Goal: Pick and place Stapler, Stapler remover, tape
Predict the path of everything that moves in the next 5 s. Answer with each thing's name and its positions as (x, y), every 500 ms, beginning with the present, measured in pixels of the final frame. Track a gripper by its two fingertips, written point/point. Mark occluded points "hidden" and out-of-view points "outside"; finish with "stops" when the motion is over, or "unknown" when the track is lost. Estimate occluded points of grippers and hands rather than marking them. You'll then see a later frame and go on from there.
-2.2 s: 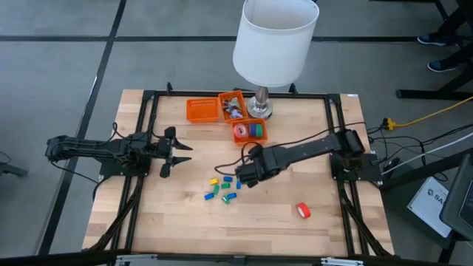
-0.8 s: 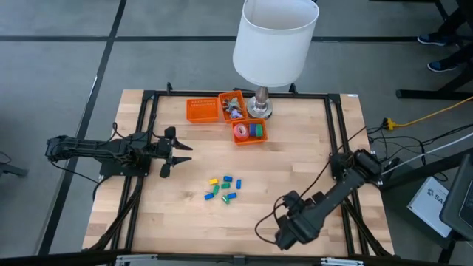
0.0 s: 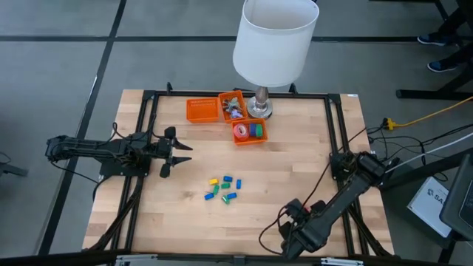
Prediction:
right gripper: (310, 208)/(296, 215) (307, 209)/(299, 214) (302, 206)/(294, 210) (288, 196)/(280, 201) (272, 181)/(264, 185) (258, 163)/(251, 168) (257, 149)/(250, 154) (255, 134)/(249, 140) (256, 132)/(250, 137) (255, 132)/(248, 143) (248, 145)/(244, 155)

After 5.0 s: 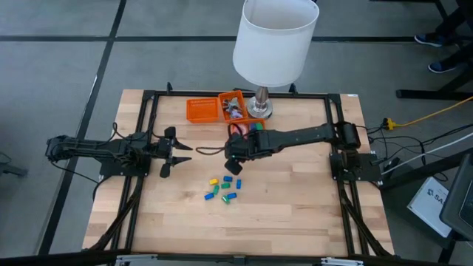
orange plastic basket: (202, 110) (202, 110) (202, 110) (202, 110) (202, 110) (202, 110) (202, 110) (202, 110) (202, 110) (208, 125) (213, 139)
left gripper: (193, 149)/(192, 158) (193, 149)/(192, 158) (193, 149)/(192, 158) (193, 149)/(192, 158) (193, 146)/(192, 155) (192, 147)/(191, 154) (193, 135)/(193, 142) (194, 123)/(195, 130) (195, 111)/(197, 117) (199, 125)/(200, 130) (202, 139)/(203, 143)
right gripper: (248, 145)/(244, 155) (245, 146)/(240, 156) (241, 142)/(235, 150) (239, 144)/(233, 153) (241, 149)/(241, 159) (255, 150)/(257, 160) (256, 149)/(258, 158) (258, 147)/(259, 157) stops

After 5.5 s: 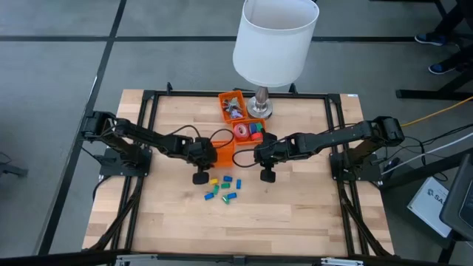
red tape roll: (257, 136) (257, 136) (258, 135) (258, 135) (257, 135) (255, 135) (254, 135) (251, 136) (247, 136) (243, 137) (242, 137)
orange plastic basket: (219, 154) (226, 154) (233, 155) (240, 155) stops
orange basket with tape rolls: (249, 132) (249, 131) (250, 131) (250, 131) (249, 131) (247, 131) (247, 131) (244, 131) (241, 131) (237, 131) (236, 132)
left gripper: (206, 154)/(206, 156) (213, 153)/(213, 156) (220, 153)/(219, 156) (227, 153)/(226, 156) (237, 156)/(236, 163) (220, 144)/(221, 151) (201, 141)/(202, 147) (196, 143)/(197, 149) (195, 146)/(195, 151) stops
right gripper: (259, 146)/(260, 155) (263, 145)/(264, 154) (267, 144)/(268, 153) (271, 143)/(271, 152) (272, 132)/(269, 141) (268, 130)/(265, 138) (266, 128)/(263, 136) (262, 128)/(260, 135) (257, 128)/(256, 135) (253, 128)/(251, 135) (238, 152)/(239, 155)

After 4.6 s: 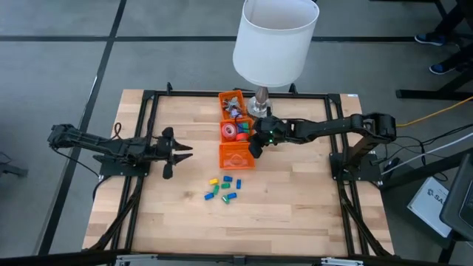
right gripper: (252, 128)/(251, 134) (235, 158)/(236, 160) (231, 172)/(233, 173) (234, 174)/(235, 176) (235, 174)/(237, 177) (238, 175)/(241, 182) (241, 177)/(247, 186) (239, 174)/(248, 184) (234, 175)/(243, 186) stops

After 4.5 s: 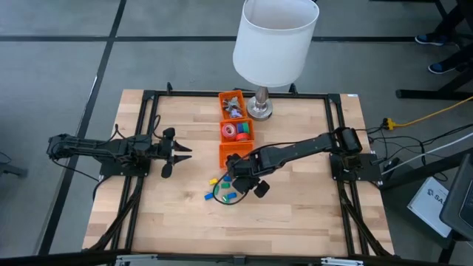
right gripper: (234, 177)/(243, 187) (234, 179)/(244, 188) (234, 180)/(243, 188) (234, 180)/(243, 188) (234, 180)/(242, 188) (234, 180)/(242, 188) (237, 178)/(239, 189) (239, 177)/(238, 189) (239, 179)/(238, 188) (236, 183)/(235, 191) (232, 173)/(230, 182)

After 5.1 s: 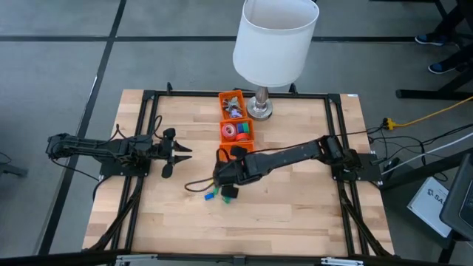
right gripper: (231, 171)/(228, 180) (231, 154)/(229, 163) (231, 152)/(229, 161) (230, 150)/(230, 160) (228, 150)/(231, 163) (227, 167)/(231, 179) (227, 173)/(232, 184) (227, 179)/(234, 190) stops

